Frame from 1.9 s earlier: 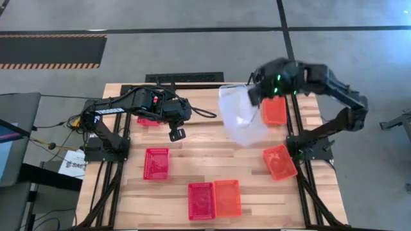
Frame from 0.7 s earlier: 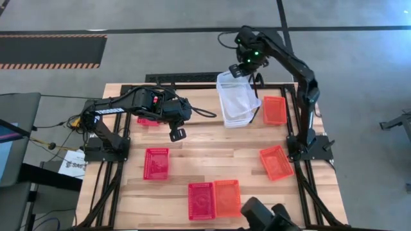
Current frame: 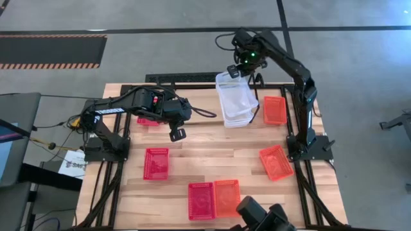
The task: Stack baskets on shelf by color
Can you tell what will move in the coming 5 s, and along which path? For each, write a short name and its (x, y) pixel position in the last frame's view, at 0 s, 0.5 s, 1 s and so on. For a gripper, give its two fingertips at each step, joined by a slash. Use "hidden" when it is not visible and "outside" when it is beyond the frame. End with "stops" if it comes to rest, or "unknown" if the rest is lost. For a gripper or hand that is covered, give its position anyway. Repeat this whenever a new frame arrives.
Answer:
clear plastic basket: (237, 94) (235, 94) (238, 90) (247, 102) (245, 98) (240, 99) (236, 101) (235, 99) (235, 96) (239, 101) (238, 103)
robot's right gripper: (241, 77)/(241, 77) (241, 77)/(241, 77) (243, 75)/(243, 75) (257, 86)/(257, 86) (253, 84)/(253, 84) (246, 84)/(246, 84) (241, 87)/(241, 87) (241, 88)/(243, 87) (239, 77)/(240, 77) (244, 84)/(245, 84) (242, 86)/(243, 86)

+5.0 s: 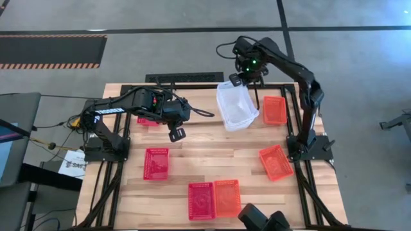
robot's right gripper: (242, 86)/(243, 86) (241, 89)/(242, 88) (241, 88)/(243, 86) (240, 90)/(244, 87) (227, 89)/(230, 86) (220, 118)/(220, 117) (238, 143)/(238, 143) (239, 143)/(239, 143) (237, 132)/(237, 132) (234, 123)/(234, 123) (260, 133)/(260, 132)

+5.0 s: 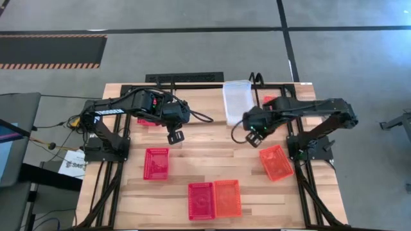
orange plastic basket: (227, 198) (227, 198) (227, 198) (227, 198) (227, 198) (222, 191) (218, 149) (230, 99) (232, 93) (228, 98) (225, 103)
pink plastic basket: (202, 201) (202, 201) (202, 201) (202, 201) (200, 201) (195, 201) stops
robot's left gripper: (179, 119)/(180, 123) (179, 121)/(180, 125) (179, 124)/(179, 128) (179, 124)/(180, 128) (179, 124)/(180, 128) (179, 124)/(180, 128) (179, 110)/(181, 114) (199, 109)/(200, 113) (214, 103)/(215, 105) (213, 94)/(218, 103) (215, 102)/(217, 106)
robot's right gripper: (260, 133)/(260, 132) (238, 151)/(239, 150) (233, 180)/(234, 178) (229, 185)/(230, 178) (232, 190)/(232, 183) (229, 183)/(229, 182) (228, 137)/(228, 137) (251, 89)/(251, 89) (250, 87)/(250, 87) (239, 94)/(239, 94) (240, 98)/(240, 98)

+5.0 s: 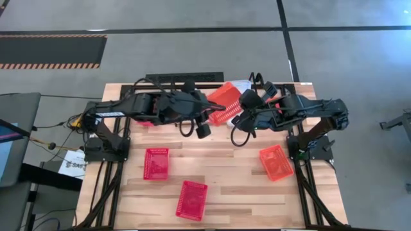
orange plastic basket: (225, 103) (222, 107) (222, 103) (219, 102) (216, 100) (215, 101) (211, 105) (207, 91) (207, 98) (215, 99) (216, 96)
robot's left gripper: (215, 102)/(217, 106) (205, 93)/(208, 100) (206, 93)/(211, 105) (203, 92)/(208, 104) (205, 89)/(210, 99) (205, 94)/(205, 95) (201, 96)/(201, 97) (201, 90)/(201, 91) (204, 100)/(205, 101) (211, 98)/(212, 98) (209, 102)/(210, 103)
robot's right gripper: (240, 98)/(240, 98) (241, 98)/(241, 98) (238, 90)/(238, 90) (238, 87)/(238, 87) (230, 90)/(230, 90) (227, 96)/(229, 94) (221, 95)/(228, 84) (252, 85)/(255, 82) (266, 78)/(266, 78) (313, 48)/(313, 48) (359, 39)/(359, 39)

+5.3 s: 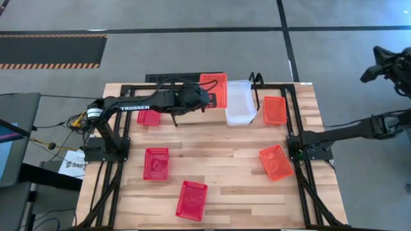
orange plastic basket: (213, 91) (213, 92) (212, 96) (214, 101) (215, 104) stops
robot's left gripper: (205, 97)/(206, 97) (206, 101)/(207, 100) (204, 103)/(205, 103) (204, 106)/(204, 106) (209, 111)/(210, 110) (208, 108)/(215, 107) (205, 103)/(212, 103) (211, 83)/(218, 84) (214, 75)/(221, 79) (212, 79)/(219, 85) (213, 83)/(219, 90)
robot's right gripper: (373, 46)/(374, 46) (381, 53)/(381, 53) (378, 54)/(378, 54) (377, 54)/(378, 54) (377, 54)/(377, 54) (376, 55)/(376, 55) (374, 56)/(375, 56) (353, 67)/(354, 66) (305, 97)/(306, 97) (284, 118)/(286, 115) (273, 132)/(274, 127)

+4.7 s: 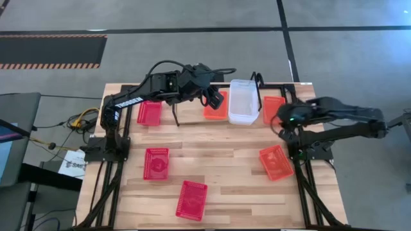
robot's right gripper: (278, 125)/(280, 120) (270, 128)/(272, 123) (262, 125)/(264, 121) (268, 125)/(271, 121) (276, 124)/(278, 120) (275, 128)/(277, 123) (274, 128)/(276, 124) (276, 125)/(278, 121) (272, 124)/(274, 119) (271, 125)/(273, 122) (277, 124)/(277, 124)

